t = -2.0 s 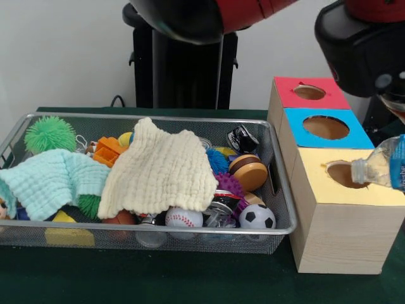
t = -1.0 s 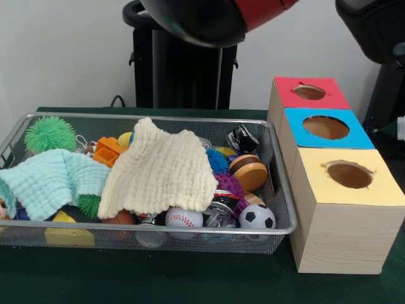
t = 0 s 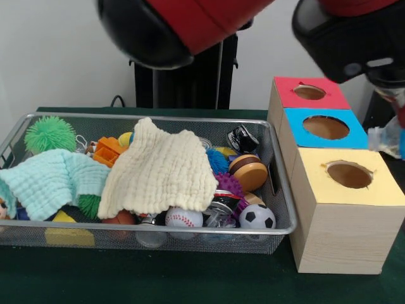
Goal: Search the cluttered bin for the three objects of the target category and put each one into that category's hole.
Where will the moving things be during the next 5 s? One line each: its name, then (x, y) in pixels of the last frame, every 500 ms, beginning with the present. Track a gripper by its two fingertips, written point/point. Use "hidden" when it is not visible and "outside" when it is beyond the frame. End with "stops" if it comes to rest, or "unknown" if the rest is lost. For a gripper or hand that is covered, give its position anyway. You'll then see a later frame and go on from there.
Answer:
crushed clear plastic bottle with blue label: (401, 139) (365, 148) (329, 112) (316, 72) (316, 44) (321, 57) (330, 71) (323, 73) (308, 67) (306, 74) (320, 84)
gripper: outside (397, 150)/(397, 150) (348, 119)/(348, 119) (328, 77)/(328, 77) (326, 44)/(326, 44) (331, 59)/(331, 59) (340, 74)/(340, 74) (334, 76)/(334, 76) (317, 65)/(317, 65) (310, 72)/(310, 72) (332, 87)/(332, 87)

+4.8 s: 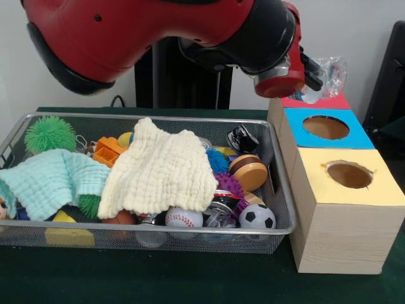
crushed clear plastic bottle with blue label: (313, 80) (330, 89) (351, 88) (359, 92) (359, 95) (366, 96) (379, 97) (385, 102) (378, 113) (370, 119) (366, 117)
gripper: (324, 83)/(324, 83) (345, 89)/(345, 89) (366, 86)/(366, 86) (377, 93)/(377, 93) (370, 95)/(370, 95) (377, 94)/(377, 94) (395, 93)/(395, 93) (400, 99)/(400, 99) (391, 114)/(391, 114) (384, 118)/(384, 118) (380, 116)/(380, 116)

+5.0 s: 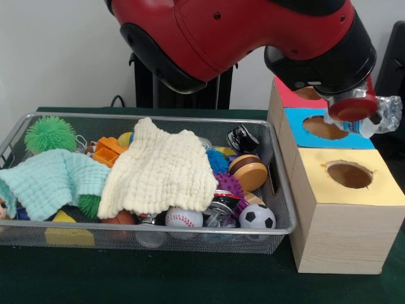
crushed clear plastic bottle with blue label: (366, 117) (349, 110) (331, 106) (317, 106) (310, 102) (312, 97) (324, 104) (343, 105) (359, 98) (372, 98) (376, 105)
gripper: (380, 116)/(380, 116) (365, 108)/(365, 108) (342, 104)/(342, 104) (327, 107)/(327, 107) (320, 100)/(320, 100) (324, 99)/(324, 99) (336, 104)/(336, 104) (356, 103)/(356, 103) (377, 95)/(377, 95) (385, 96)/(385, 96) (391, 103)/(391, 103)

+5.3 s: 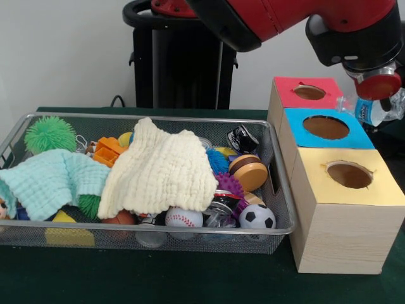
crushed clear plastic bottle with blue label: (375, 106) (377, 107) (387, 105) (396, 99) (402, 89) (402, 86) (402, 94) (402, 94) (402, 98) (397, 112) (387, 122)
gripper: (391, 104)/(391, 104) (390, 104)/(390, 104) (399, 102)/(399, 102) outside outside outside outside outside outside outside outside

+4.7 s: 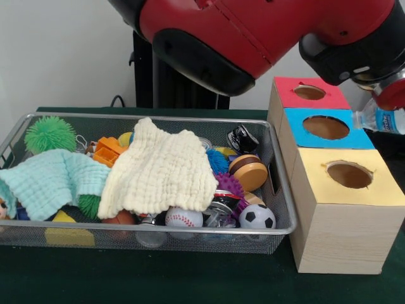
crushed clear plastic bottle with blue label: (392, 117) (384, 126) (381, 137) (378, 143) (359, 146) (332, 149) (311, 141) (293, 122) (297, 101) (314, 99) (320, 106)
gripper: outside outside outside outside (395, 140)/(395, 140) (352, 151)/(352, 151) (339, 150)/(339, 150) (314, 128)/(314, 128) (316, 105)/(316, 105) (335, 98)/(335, 98) (342, 107)/(342, 107)

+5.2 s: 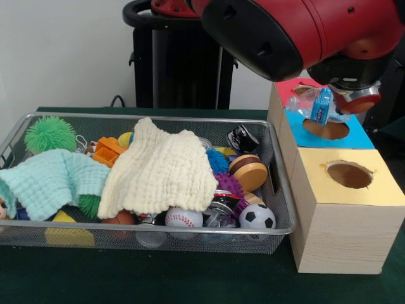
crushed clear plastic bottle with blue label: (320, 106) (319, 108) (318, 111) (319, 116) (320, 119) (317, 120) stops
gripper: (342, 108)/(342, 108) (341, 110)/(341, 110) (337, 112)/(337, 112) (341, 117)/(341, 117) (343, 120)/(343, 120) (337, 122)/(337, 122) (336, 122)/(336, 122) (337, 122)/(337, 122) (332, 112)/(341, 132) stops

